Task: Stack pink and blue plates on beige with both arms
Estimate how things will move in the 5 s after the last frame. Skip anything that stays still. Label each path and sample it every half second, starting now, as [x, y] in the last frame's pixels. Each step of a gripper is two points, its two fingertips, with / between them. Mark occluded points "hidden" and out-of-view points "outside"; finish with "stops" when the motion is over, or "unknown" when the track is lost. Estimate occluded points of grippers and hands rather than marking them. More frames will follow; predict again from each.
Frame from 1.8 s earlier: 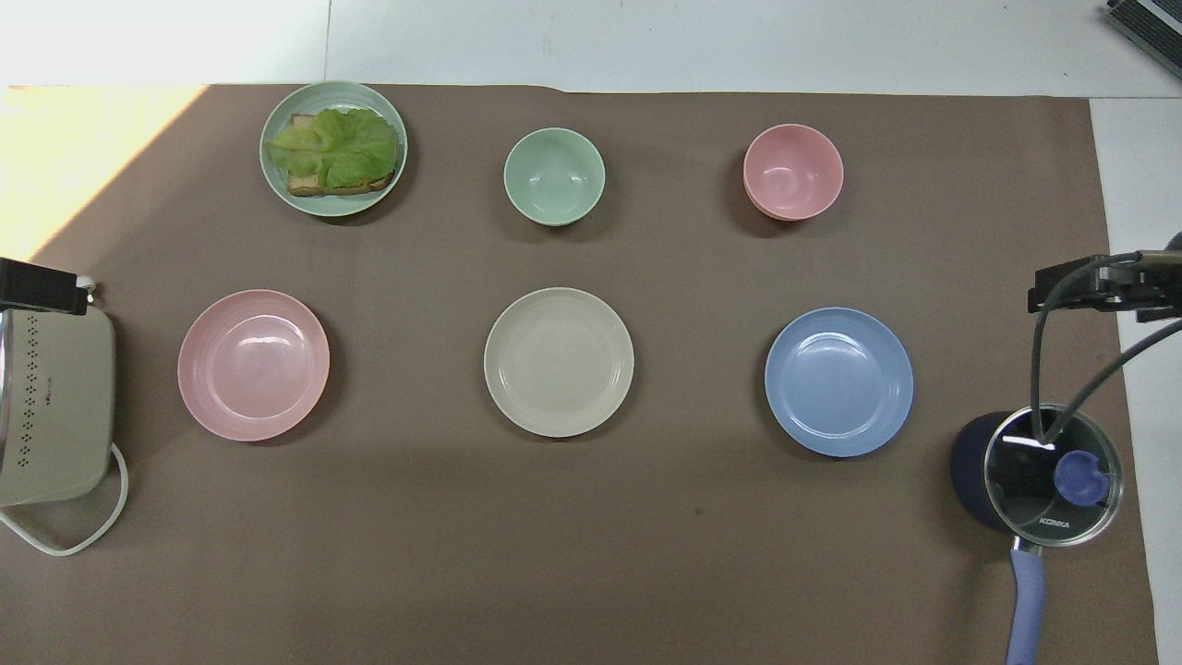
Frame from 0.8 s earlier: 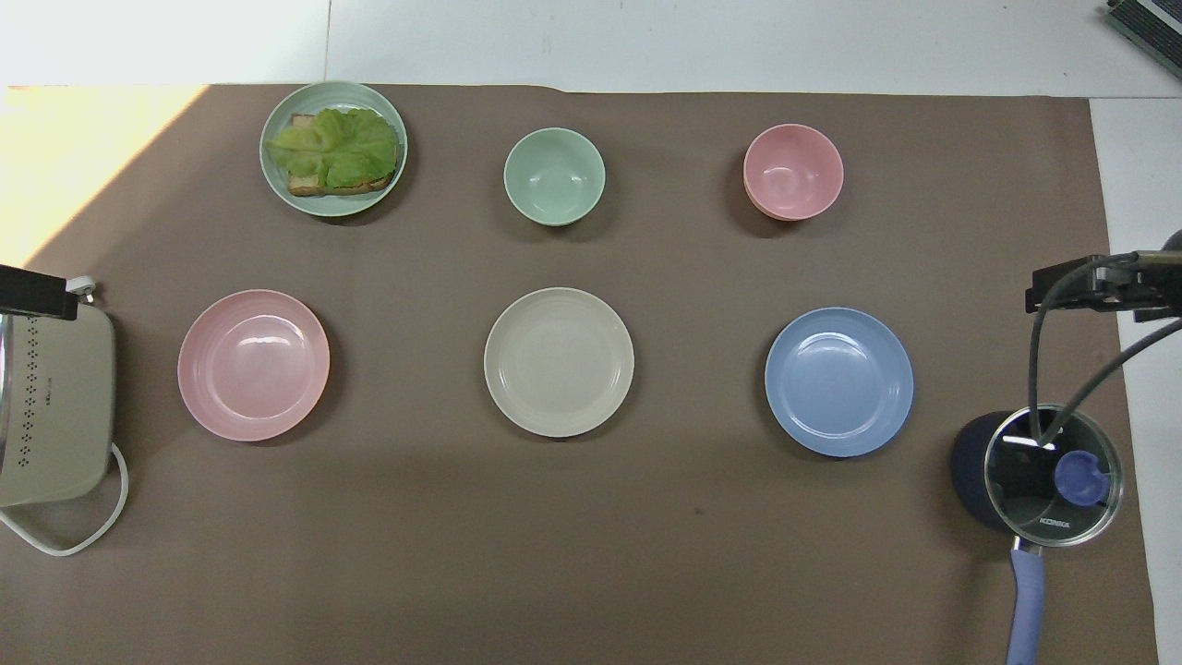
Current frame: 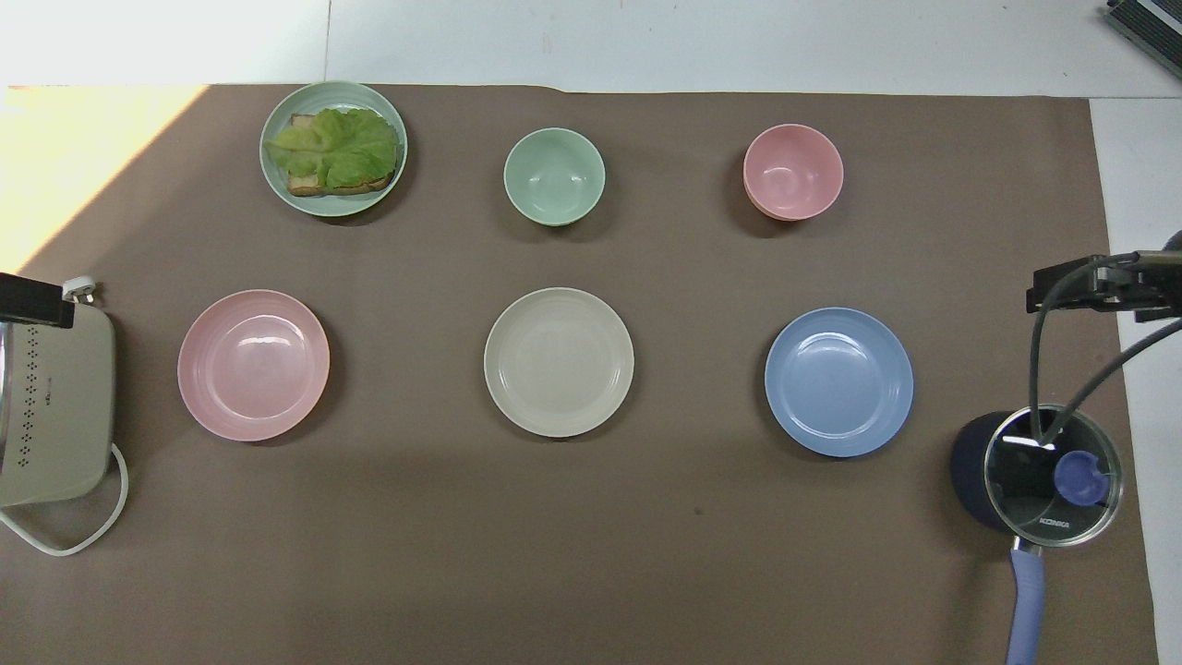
pink plate: [253, 366] [253, 366] [253, 366] [253, 366] [253, 366] [253, 366] [253, 366] [253, 366] [253, 366] [254, 380] [316, 365]
robot's left gripper: [58, 314]/outside [59, 315]/outside [63, 315]/outside [62, 315]/outside [93, 329]/outside [152, 335]/[67, 342] [196, 355]/[124, 363] [211, 378]/[143, 388] [203, 391]/[164, 399] [180, 400]/[174, 401] [199, 381]/[195, 382]
robot's right gripper: [1135, 310]/[1033, 302] [1136, 310]/[1034, 302] [1136, 310]/[1034, 302] [1136, 310]/[1034, 302] [1138, 302]/[1035, 293] [1138, 295]/[1036, 287] [1113, 285]/[1015, 278] [1023, 293]/[943, 287] [978, 305]/[906, 300] [950, 347]/[888, 345] [928, 369]/[890, 367]

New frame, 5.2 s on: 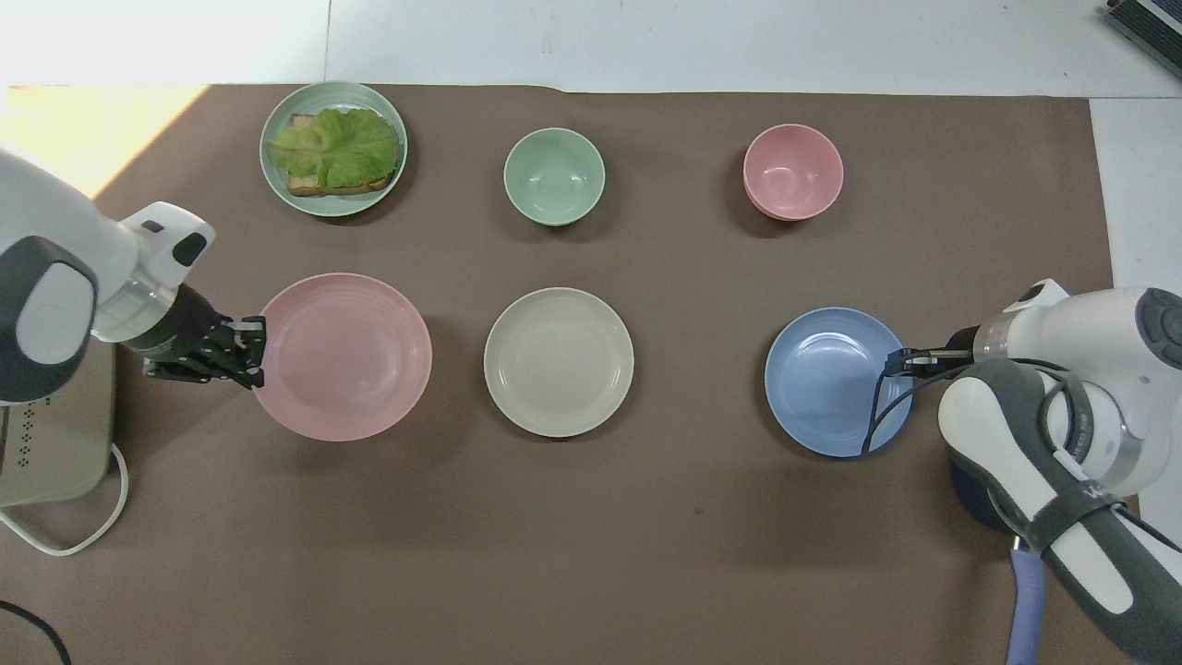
pink plate: [342, 357] [502, 368] [541, 371] [561, 362] [560, 364] [560, 364] [560, 364] [560, 364] hidden hidden hidden
blue plate: [839, 381] [826, 378] [841, 335] [866, 309] [819, 310] [713, 309] [586, 336] [561, 351] [556, 361] stops
robot's left gripper: [267, 377]/[263, 378] [428, 388]/[425, 389] [478, 392]/[475, 393] [495, 379]/[465, 387] [368, 298]/[299, 318] [164, 272]/[77, 279] [81, 292]/outside [84, 305]/outside [76, 305]/outside stops
robot's right gripper: [924, 371]/[890, 369] [901, 371]/[896, 370] [923, 336]/[921, 336] [954, 310]/[952, 310] [920, 310]/[918, 310] [764, 319]/[762, 319] [658, 345]/[656, 345] [636, 361]/[633, 361] [645, 358]/[613, 356] [706, 329]/[637, 321] [917, 302]/[837, 278]

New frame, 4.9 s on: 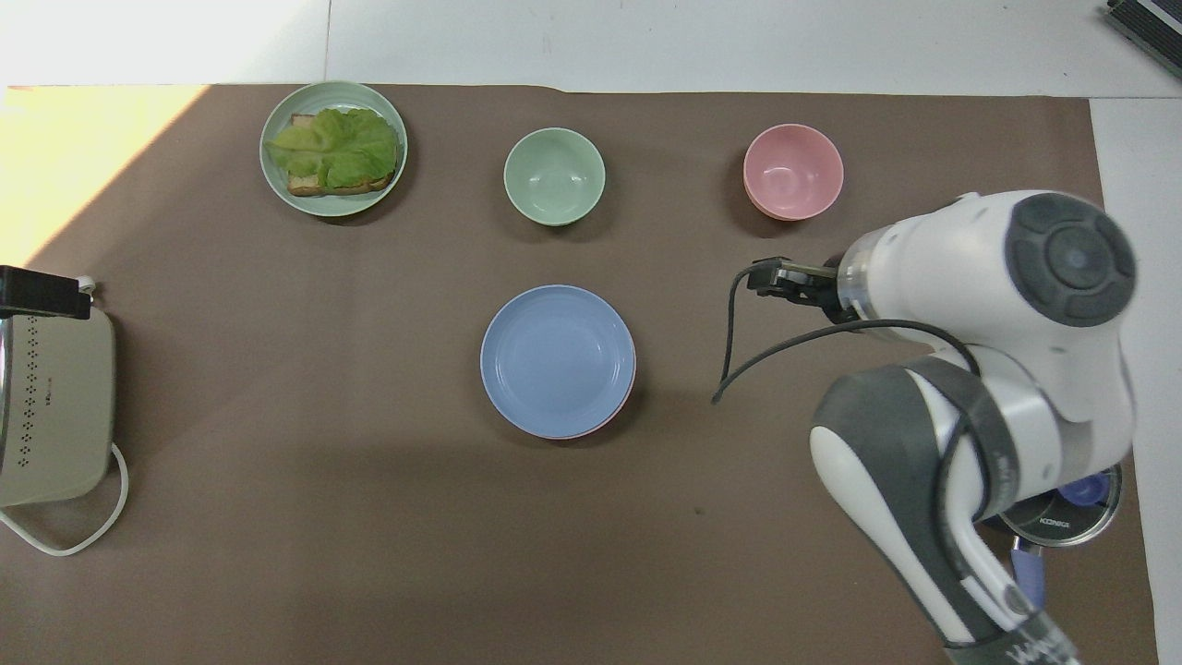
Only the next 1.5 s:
robot's right gripper: [881, 304]/[803, 281] [1093, 299]/[996, 277] [1170, 312]/[1060, 294] [1160, 313]/[1051, 297]

